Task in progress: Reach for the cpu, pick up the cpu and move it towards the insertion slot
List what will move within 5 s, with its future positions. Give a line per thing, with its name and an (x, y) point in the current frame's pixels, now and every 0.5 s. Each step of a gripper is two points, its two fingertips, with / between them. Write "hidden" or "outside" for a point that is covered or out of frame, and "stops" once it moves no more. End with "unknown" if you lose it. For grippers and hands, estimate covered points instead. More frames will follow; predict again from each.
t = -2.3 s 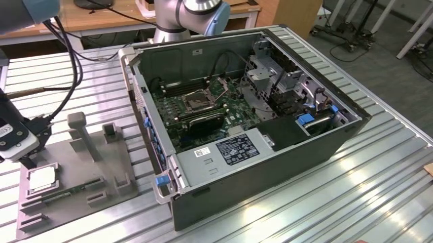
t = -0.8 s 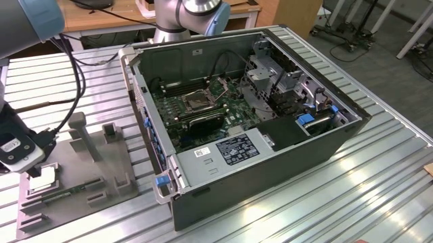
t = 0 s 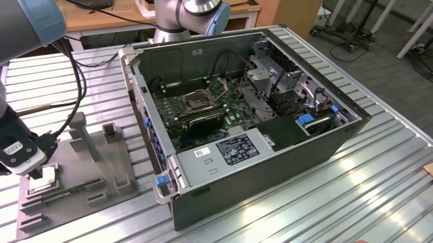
robot gripper: (36, 179)/(40, 178) (36, 179)/(40, 178) (35, 179)/(41, 177) (31, 180)/(45, 176) (29, 181)/(47, 175) (29, 181)/(47, 175) (30, 181)/(47, 176) (30, 182)/(48, 177) (31, 183)/(49, 178) (28, 183)/(52, 176) (26, 184)/(55, 175)

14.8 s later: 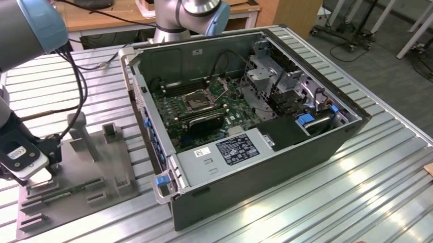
silver square CPU: (39, 175) (36, 173) (34, 171) (33, 170) (32, 169) (31, 168) (31, 168) (29, 165) (26, 162) (24, 161) (23, 160)
robot gripper: (25, 184)/(53, 175) (23, 182)/(51, 173) (20, 181)/(50, 171) (19, 179)/(49, 170) (18, 179)/(48, 169) (17, 178)/(47, 168) (17, 177)/(47, 168) (14, 175)/(45, 165) (10, 172)/(43, 162) (8, 170)/(41, 161) (7, 169)/(40, 160)

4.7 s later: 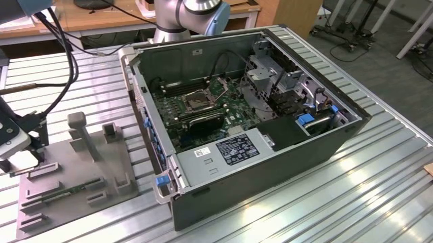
silver square CPU: (23, 160) (23, 160) (23, 159) (21, 158) (19, 156) (17, 154) (15, 152) (13, 150) stops
robot gripper: (7, 169)/(40, 160) (7, 169)/(40, 160) (7, 169)/(40, 159) (5, 168)/(39, 158) (3, 166)/(37, 157) (2, 164)/(36, 155) (1, 162)/(34, 153) (0, 160)/(32, 151) stops

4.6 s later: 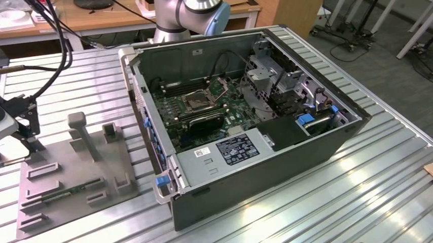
silver square CPU: (12, 149) (11, 148) (9, 146) (7, 144) (5, 142) (3, 139) (1, 135) (0, 131) (0, 128) hidden hidden
robot gripper: (0, 159)/(32, 151) (0, 158)/(30, 149) (0, 156)/(29, 148) (0, 155)/(28, 146) (0, 152)/(26, 144) (0, 149)/(23, 141) (0, 144)/(19, 136) (0, 139)/(14, 131) (0, 134)/(10, 126) (0, 132)/(8, 124) (0, 131)/(7, 123)

